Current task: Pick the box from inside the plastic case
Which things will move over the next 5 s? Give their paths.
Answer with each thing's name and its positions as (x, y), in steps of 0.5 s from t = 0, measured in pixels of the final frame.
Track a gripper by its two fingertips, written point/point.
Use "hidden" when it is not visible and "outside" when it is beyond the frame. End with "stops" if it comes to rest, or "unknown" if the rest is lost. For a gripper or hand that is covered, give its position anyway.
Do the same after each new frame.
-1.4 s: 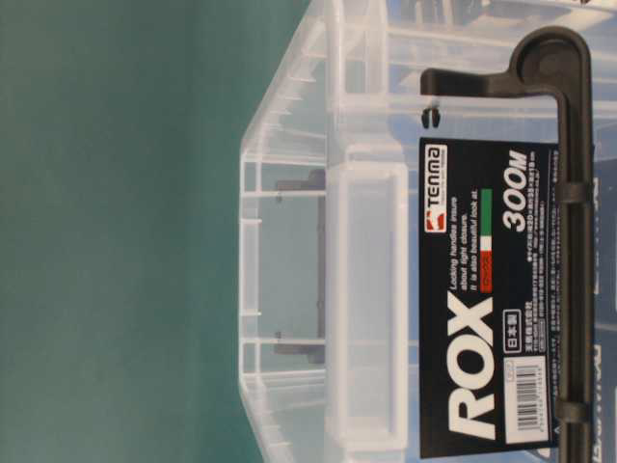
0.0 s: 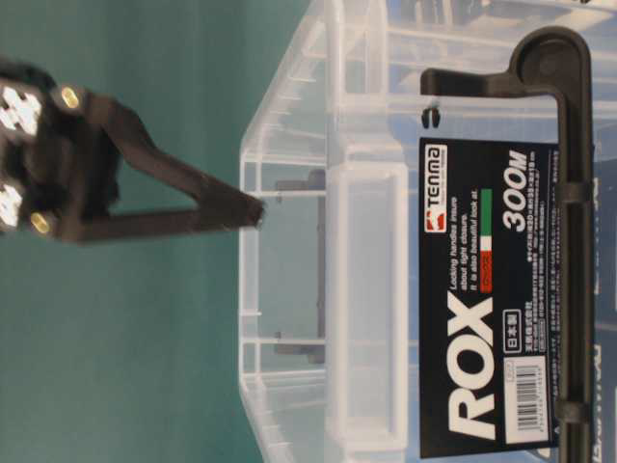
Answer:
small black and white box: (578, 241) (578, 241) (578, 241) (578, 241) (581, 242) (587, 248) (517, 256) (234, 184) (5, 125) hidden hidden
black robot gripper: (262, 216)/(258, 208) (372, 273)/(362, 268) (478, 247)/(451, 245) (547, 241)/(503, 241) (575, 241)/(533, 240) (586, 255)/(550, 252) (569, 287)/(534, 282) outside outside outside outside

